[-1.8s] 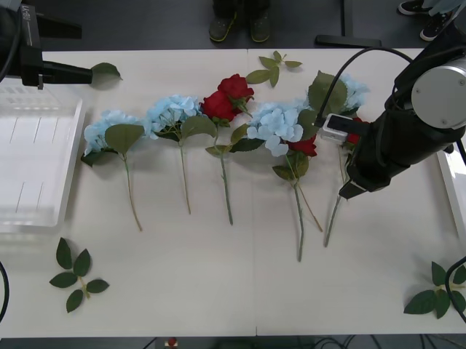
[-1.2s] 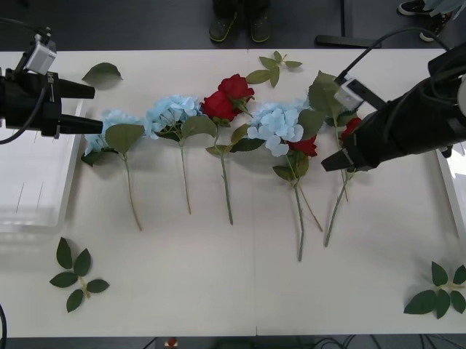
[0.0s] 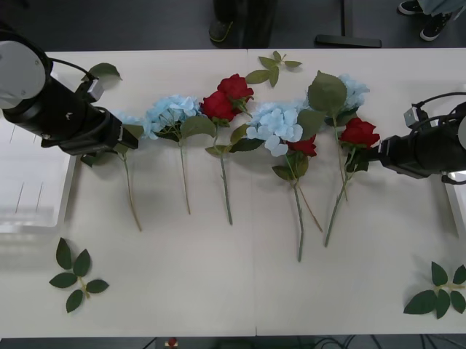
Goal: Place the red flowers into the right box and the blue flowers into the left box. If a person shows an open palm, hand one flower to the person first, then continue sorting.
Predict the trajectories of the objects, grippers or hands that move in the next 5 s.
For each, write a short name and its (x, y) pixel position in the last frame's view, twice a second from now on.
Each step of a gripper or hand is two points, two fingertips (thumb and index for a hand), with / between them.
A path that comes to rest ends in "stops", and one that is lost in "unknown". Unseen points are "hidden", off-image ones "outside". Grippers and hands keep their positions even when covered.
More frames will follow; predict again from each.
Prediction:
blue hydrangea flower: (118, 151) (118, 151) (118, 151) (118, 151) (118, 152) (119, 153) (105, 144) (37, 108) (4, 127) (11, 135) (17, 144)
red rose: (352, 164) (349, 164) (350, 164) (352, 165) (358, 166) (375, 160) (407, 142) (440, 120) (465, 91) hidden hidden
robot's left gripper: (134, 145)/(97, 152) (131, 143)/(92, 146) (137, 156)/(100, 162) (142, 159)/(106, 167) (138, 164)/(116, 169) (127, 167)/(127, 167) (121, 164)/(121, 164) (14, 120)/(14, 120) outside (3, 147)/outside (56, 148)/(12, 156)
robot's right gripper: (365, 158)/(396, 169) (338, 159)/(371, 171) (332, 166)/(366, 173) (339, 181)/(375, 187) (355, 186)/(360, 186) (364, 182)/(365, 182) (413, 156)/(413, 156) (447, 146)/(447, 146) outside outside outside

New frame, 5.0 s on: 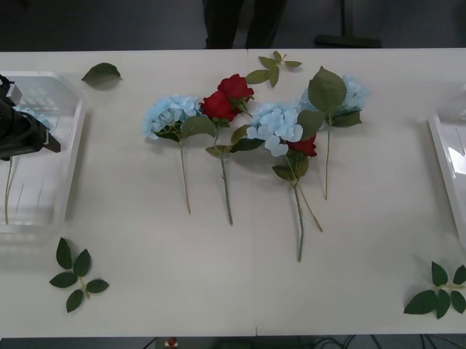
blue hydrangea flower: (179, 134) (179, 134) (179, 134) (179, 134) (178, 135) (177, 136) (105, 110) (27, 93) (9, 130) (17, 136) (29, 145)
blue hydrangea flower: (333, 112) (333, 112) (333, 112) (333, 112) (333, 112) (333, 112) (337, 112) (342, 112) (346, 107) (365, 84) (339, 34)
robot's left gripper: (56, 148)/(12, 156) (135, 124)/(93, 135) (193, 146)/(153, 152) (197, 152)/(160, 157) (192, 155)/(163, 159) (179, 158)/(178, 158) (132, 134)/(131, 134) outside outside (24, 164)/outside (63, 137)/(16, 145)
robot's right gripper: outside outside (457, 115)/outside (385, 128)/(427, 137) (321, 145)/(358, 153) (320, 144)/(355, 152) (328, 151)/(342, 154) (333, 151)/(334, 151) (332, 150)/(332, 150) (361, 126)/(361, 127) (343, 80)/(344, 80)

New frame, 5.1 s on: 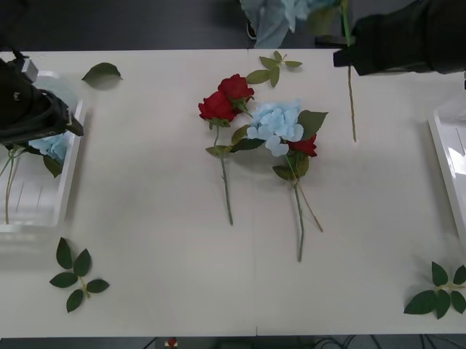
blue hydrangea flower: (331, 23) (268, 35) (247, 34) (225, 33) (223, 28) (283, 12) (304, 2) (285, 1) (279, 1) hidden hidden
human hand on the left: outside outside outside (216, 71)/(244, 95) (218, 70)/(245, 95) (218, 66)/(248, 93) (233, 43)/(262, 75) outside outside outside outside
robot's left gripper: (77, 132)/(29, 142) (173, 133)/(128, 144) (191, 146)/(146, 153) stops
robot's right gripper: (337, 58)/(338, 58) (264, 84)/(264, 84) (210, 83)/(210, 82) (209, 82)/(210, 82) (210, 84)/(211, 84) (291, 9)/(291, 9) outside outside outside outside outside

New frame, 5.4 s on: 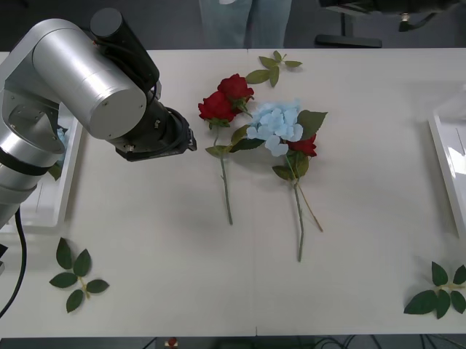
blue hydrangea flower: (284, 144) (284, 144) (284, 144) (284, 144) (284, 144) (278, 148) (272, 151) (267, 153) (265, 154) (268, 150) (274, 146)
red rose: (297, 176) (297, 176) (297, 176) (297, 176) (297, 176) (291, 180) (285, 185) (279, 185) (276, 185) (284, 183) (297, 181)
robot's left gripper: (191, 146)/(146, 153) (192, 150)/(147, 158) (220, 144)/(178, 155) (238, 147)/(200, 156) (234, 152)/(205, 159) (219, 160)/(218, 160) (219, 160)/(217, 160) (235, 156)/(202, 163) (234, 158)/(198, 165) (230, 165)/(194, 172) (218, 168)/(206, 169)
robot's right gripper: outside (393, 57)/(424, 72) (363, 140)/(406, 150) (323, 165)/(367, 170) (299, 169)/(339, 175) (294, 170)/(332, 178) (284, 181)/(322, 188) (277, 183)/(314, 191) (275, 182)/(312, 188) (291, 184)/(299, 185) (296, 183)/(296, 183)

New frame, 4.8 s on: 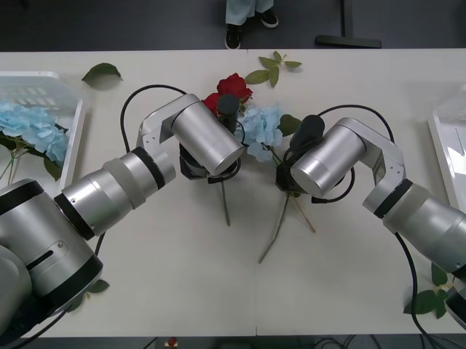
red rose: (217, 143) (210, 145) (209, 133) (216, 90) (220, 74) (220, 74) (220, 73) (220, 72) (220, 66) (221, 61) (222, 51)
blue hydrangea flower: (269, 148) (283, 140) (295, 124) (297, 123) (297, 140) stops
red rose: (291, 182) (313, 175) (362, 149) (398, 109) (376, 52) hidden hidden hidden hidden hidden hidden
robot's left gripper: (224, 167)/(200, 170) (209, 170)/(209, 170) (201, 155)/(201, 155) (196, 121)/(196, 120) (200, 107)/(200, 107) (200, 108)/(200, 108) (200, 108)/(199, 108) (200, 109)/(199, 108) (200, 109)/(199, 109) (200, 109)/(199, 109) (204, 88)/(204, 88)
robot's right gripper: (295, 183)/(295, 183) (320, 179)/(321, 179) (367, 148)/(368, 148) (412, 115)/(412, 115) (376, 49)/(377, 49) outside outside outside outside outside outside

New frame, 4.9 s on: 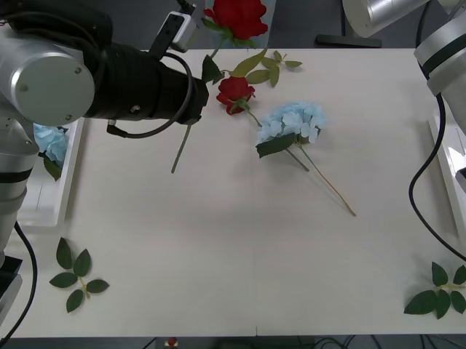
red rose: (221, 57) (223, 29) (247, 18) (265, 20) (270, 22) stops
robot's left gripper: (204, 99)/(203, 99) (215, 19)/(214, 19) (257, 9)/(256, 9) (272, 14)/(271, 14) (279, 22)/(278, 22) stops
robot's right gripper: outside outside (359, 83)/(405, 82) (332, 155)/(372, 144) (331, 156)/(368, 148) (355, 91)/(385, 76) (322, 109)/(347, 101) (277, 98)/(304, 91) (249, 91)/(277, 84) (260, 84)/(271, 81) (263, 83)/(264, 83)

